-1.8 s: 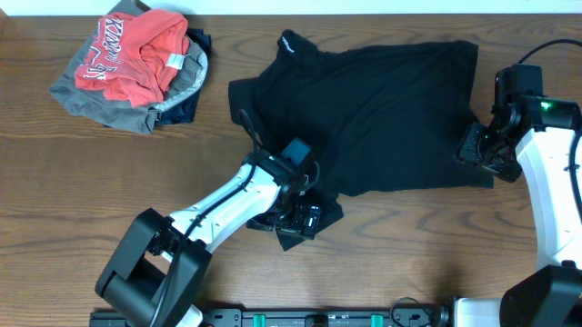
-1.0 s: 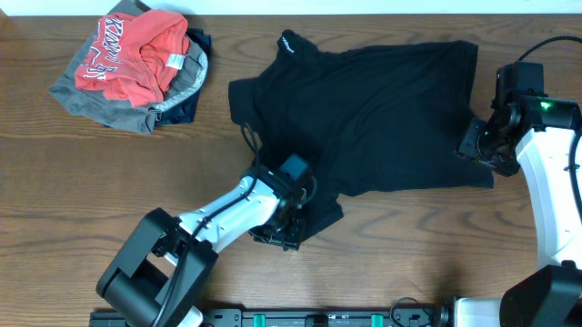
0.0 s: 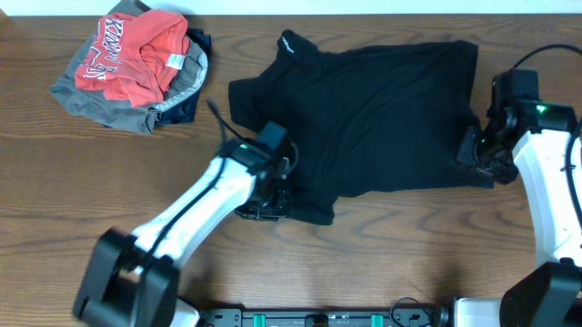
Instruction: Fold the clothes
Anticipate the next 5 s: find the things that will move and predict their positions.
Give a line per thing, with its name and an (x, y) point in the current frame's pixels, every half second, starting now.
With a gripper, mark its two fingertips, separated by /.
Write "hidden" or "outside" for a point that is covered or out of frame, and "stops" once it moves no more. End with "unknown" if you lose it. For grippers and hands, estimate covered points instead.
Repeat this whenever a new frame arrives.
robot's left gripper: (276, 216)/(277, 216) (260, 205)/(261, 205) (253, 203)/(254, 203) (251, 202)/(252, 202) (251, 199)/(252, 199) (246, 184)/(247, 184) (246, 164)/(247, 164) (261, 122)/(262, 122) (264, 108)/(265, 108) (271, 100)/(272, 100) (250, 97)/(280, 97)
robot's right gripper: (459, 163)/(485, 174) (459, 184)/(482, 196) (463, 188)/(480, 199) (466, 178)/(482, 190) (471, 188)/(471, 188) (493, 193)/(493, 193) (498, 190)/(498, 190) (501, 164)/(501, 164) (496, 152)/(496, 152) (492, 147)/(492, 147) (475, 136)/(495, 147)

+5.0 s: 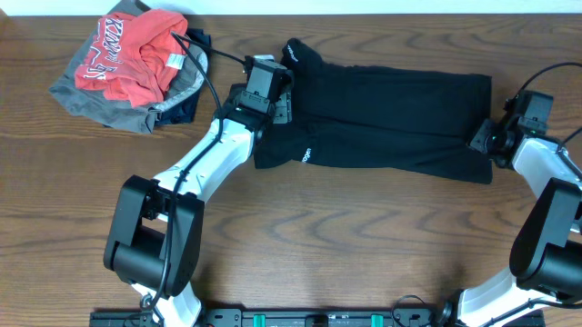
robot's left gripper: (250, 97)/(280, 97) (250, 69)/(291, 74) (273, 55)/(311, 60) (284, 55)/(319, 55) (288, 66)/(313, 63) (290, 66)/(309, 63) (294, 65)/(306, 64) (299, 64)/(300, 64) (298, 54)/(298, 54) (287, 66)/(288, 66) (275, 99)/(276, 99)
robot's right gripper: (475, 136)/(495, 147) (483, 96)/(513, 107) (466, 88)/(495, 96) (466, 92)/(494, 100) (470, 93)/(497, 100) (470, 93)/(497, 100) (470, 90)/(498, 97) stops

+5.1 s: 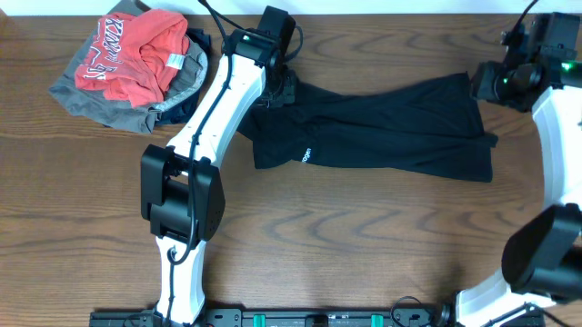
black t-shirt: (366, 127) (366, 127) (366, 126) (366, 126) (366, 126) (361, 128) (353, 131) (346, 134) stops
robot's left gripper: (275, 99)/(276, 99) (274, 100)/(275, 100) (274, 100)/(275, 100) (274, 100)/(275, 100) (275, 100)/(275, 100) (274, 101)/(275, 101) (269, 114)/(270, 114) (261, 114)/(276, 115) (247, 109)/(285, 114) (219, 79)/(264, 80) (213, 78)/(259, 79)
robot's right gripper: (472, 79)/(497, 86) (452, 78)/(474, 84) (455, 73)/(473, 78) (454, 75)/(458, 76) (461, 83)/(461, 83) (485, 79)/(485, 79) (490, 115)/(490, 115) (481, 143)/(494, 147) (479, 138)/(513, 149) (465, 153)/(494, 162) (482, 155)/(482, 155)

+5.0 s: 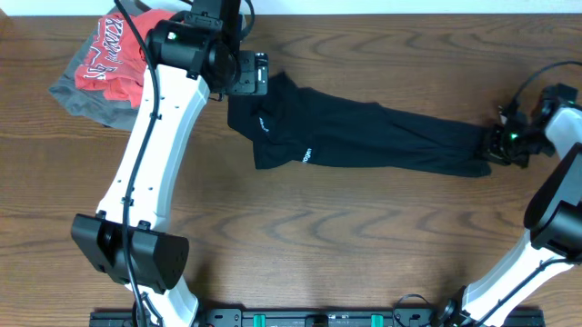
black t-shirt: (345, 134) (356, 134) (368, 134) (373, 134) (369, 134) (369, 134) (369, 134) (369, 134) (369, 134) (368, 134) (320, 124)
robot's left gripper: (213, 78)/(259, 79) (201, 76)/(247, 76) (201, 76)/(247, 76) (201, 76)/(247, 75) (204, 73)/(250, 73) (251, 94)/(289, 95) (270, 110)/(302, 111) (281, 115)/(312, 117) (287, 119)/(318, 121) (297, 124)/(297, 124) (258, 98)/(259, 98)
robot's right gripper: (482, 155)/(482, 155) (535, 129)/(535, 129) (458, 119)/(458, 119) (402, 130)/(402, 130) (382, 114)/(409, 112) (404, 90)/(435, 90) (405, 90)/(437, 90) (407, 90)/(440, 90) (407, 91)/(440, 90) (416, 91)/(432, 91) (408, 115)/(408, 115)

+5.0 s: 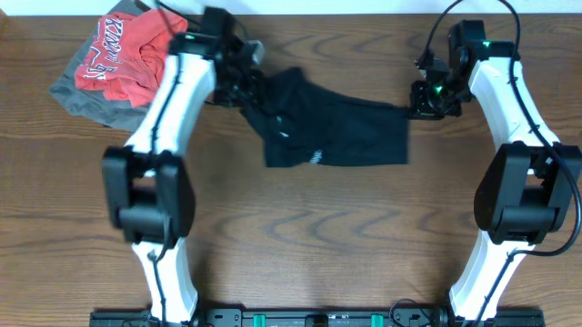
black t-shirt: (320, 124) (287, 118) (287, 118) (316, 122) (323, 122) (329, 122) (324, 124) stops
robot's left gripper: (258, 98)/(259, 98) (248, 90)/(249, 90) (248, 90)/(249, 90) (318, 88)/(318, 89) (348, 103)/(351, 104) (358, 96)/(375, 106) (334, 76)/(372, 95) (247, 49)/(291, 58) (218, 57)/(263, 60) (222, 64)/(265, 66) (226, 73)/(267, 75)
robot's right gripper: (408, 115)/(408, 115) (369, 115)/(369, 115) (355, 122)/(355, 122) (354, 124)/(354, 124) (356, 121)/(356, 121) (427, 48)/(427, 48) (432, 60)/(436, 61) (351, 97)/(371, 99) (353, 122)/(353, 122) (388, 117)/(388, 117) (346, 122)/(363, 122)

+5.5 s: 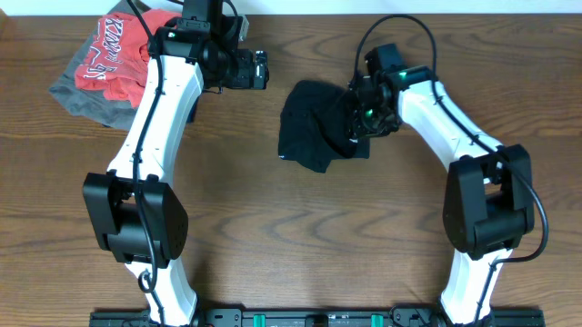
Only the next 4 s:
black t-shirt: (324, 124) (325, 124) (331, 124) (331, 124) (330, 124) (314, 120) (275, 108) (270, 109) (268, 108)
robot's left gripper: (226, 74)/(267, 75) (226, 74)/(267, 76) (226, 74)/(267, 76) (243, 79)/(283, 83) (309, 116)/(343, 129) (294, 114)/(327, 132) (250, 101)/(280, 126) (286, 81)/(320, 105) (300, 111)/(330, 133)
robot's right gripper: (348, 135)/(360, 134) (376, 124)/(376, 124) (376, 122)/(402, 122) (398, 101)/(430, 105) (411, 96)/(442, 101) stops

